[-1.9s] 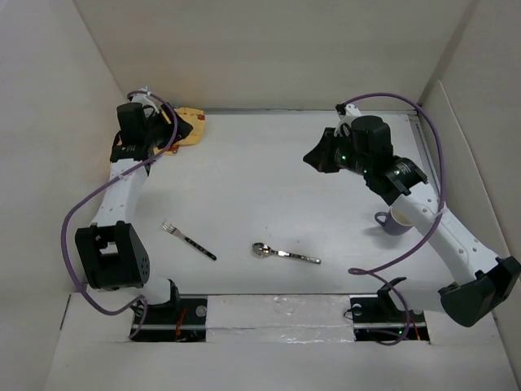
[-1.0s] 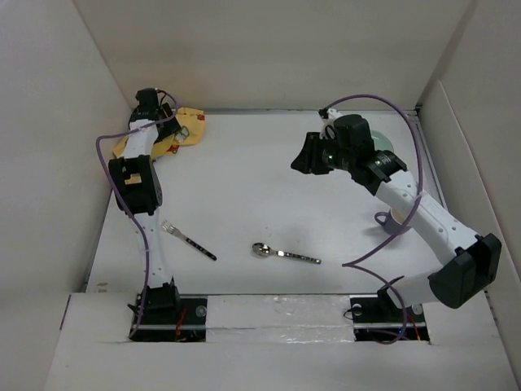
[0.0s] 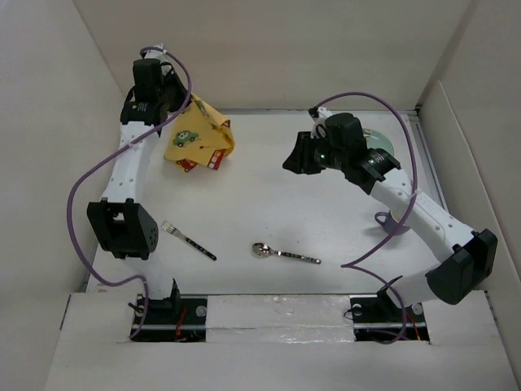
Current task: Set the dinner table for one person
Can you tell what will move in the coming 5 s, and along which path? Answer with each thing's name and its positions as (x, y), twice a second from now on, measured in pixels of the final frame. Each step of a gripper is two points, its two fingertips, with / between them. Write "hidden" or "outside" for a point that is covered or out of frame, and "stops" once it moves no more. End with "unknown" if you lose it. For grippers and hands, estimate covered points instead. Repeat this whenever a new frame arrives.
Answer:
yellow car-print placemat: (199, 135) (227, 157) (245, 172) (245, 172) (245, 158) (243, 90) (243, 147) (247, 169) (247, 169) (256, 174) (259, 176)
robot's left gripper: (192, 94)/(194, 93) (232, 102)/(242, 98) (197, 150)/(214, 142) (198, 178)/(214, 165) (212, 170)/(213, 169) (184, 50)/(186, 49) (190, 149)/(192, 148) (175, 189)/(192, 178) (179, 194)/(195, 185) (185, 182)/(200, 173) (185, 185)/(200, 176)
robot's right gripper: (283, 164)/(289, 164) (280, 163)/(280, 163) (272, 188)/(282, 189) (267, 206)/(279, 206) (268, 192)/(268, 192) (304, 62)/(304, 62) (301, 159)/(301, 159) (319, 192)/(326, 192) (323, 189)/(333, 193) (336, 198)/(336, 198) (339, 212)/(344, 214)

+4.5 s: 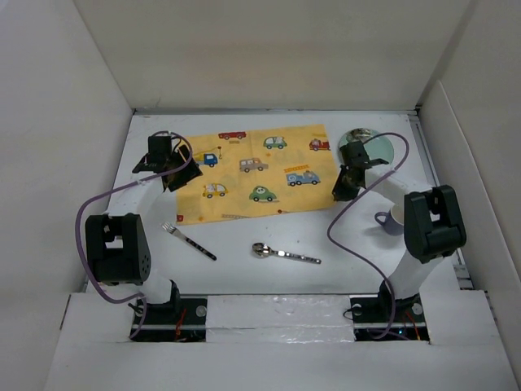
green plate: (366, 151) (366, 151) (366, 151) (366, 151) (371, 135) (317, 146) (258, 168) (261, 178) stops
robot's left gripper: (185, 182)/(200, 173) (185, 185)/(200, 176) (204, 174)/(206, 173) (209, 176)/(215, 172) (208, 174)/(217, 169) (207, 163)/(216, 157) (204, 159)/(214, 153) (203, 159)/(213, 153) (207, 160)/(209, 159) (210, 185)/(216, 182) (213, 186)/(219, 182)
robot's right gripper: (338, 200)/(338, 200) (337, 211)/(345, 215) (380, 153)/(382, 155) (380, 164)/(385, 172) (384, 154)/(384, 154) (340, 128)/(340, 128) (283, 163)/(283, 163) (285, 181)/(287, 183) (315, 164)/(315, 164) (415, 207)/(421, 216) (412, 221)/(412, 221)

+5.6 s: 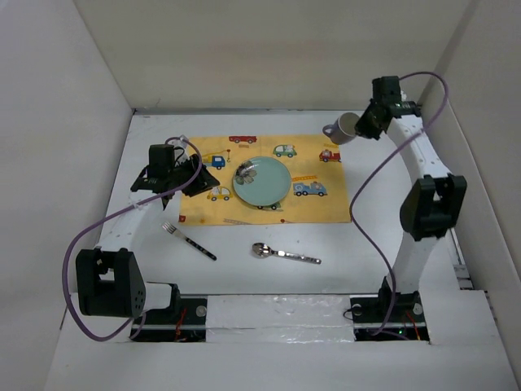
purple mug: (343, 129) (331, 135) (326, 140) (324, 140) (324, 140) (324, 140) (324, 140) (324, 140) hidden (324, 140) (324, 140)
metal spoon: (285, 253) (285, 253) (285, 253) (285, 253) (285, 253) (285, 253) (286, 247) (289, 197) (302, 171) stops
robot's left gripper: (211, 186)/(218, 182) (210, 186)/(217, 182) (209, 186)/(216, 182) (210, 178)/(213, 176) (207, 163)/(213, 160) (202, 162)/(209, 159) (201, 164)/(207, 161) (187, 169)/(189, 167) (182, 199)/(185, 197) (188, 234)/(199, 223) (188, 246)/(199, 236)
robot's right gripper: (361, 133)/(361, 133) (346, 136)/(346, 136) (339, 141)/(341, 142) (342, 123)/(342, 123) (285, 233)/(299, 229) (284, 255)/(298, 249) (291, 258)/(291, 258) (295, 192)/(296, 192) (302, 178)/(303, 178) (300, 180)/(302, 180) (295, 177)/(305, 178)

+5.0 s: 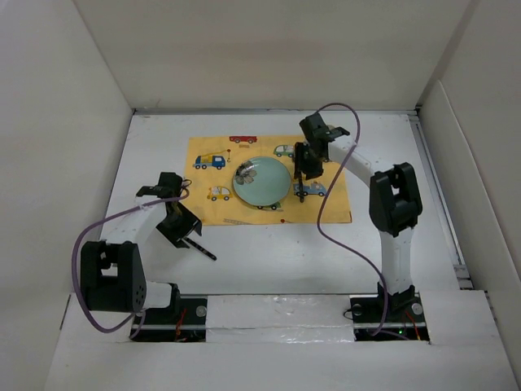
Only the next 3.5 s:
black-handled fork: (189, 241) (189, 241) (189, 241) (200, 182) (215, 166) (220, 175) stops
robot's left gripper: (188, 246)/(199, 235) (188, 247)/(197, 239) (191, 246)/(194, 243) (193, 160)/(197, 159) (220, 173)/(224, 173) (218, 178)/(222, 178) (218, 184)/(225, 184) (207, 176)/(229, 174)
robot's right gripper: (296, 177)/(306, 178) (290, 165)/(301, 166) (301, 162)/(311, 164) (317, 170)/(317, 170) (328, 180)/(339, 183) (330, 184)/(341, 188) (330, 185)/(342, 190) (333, 165)/(350, 172)

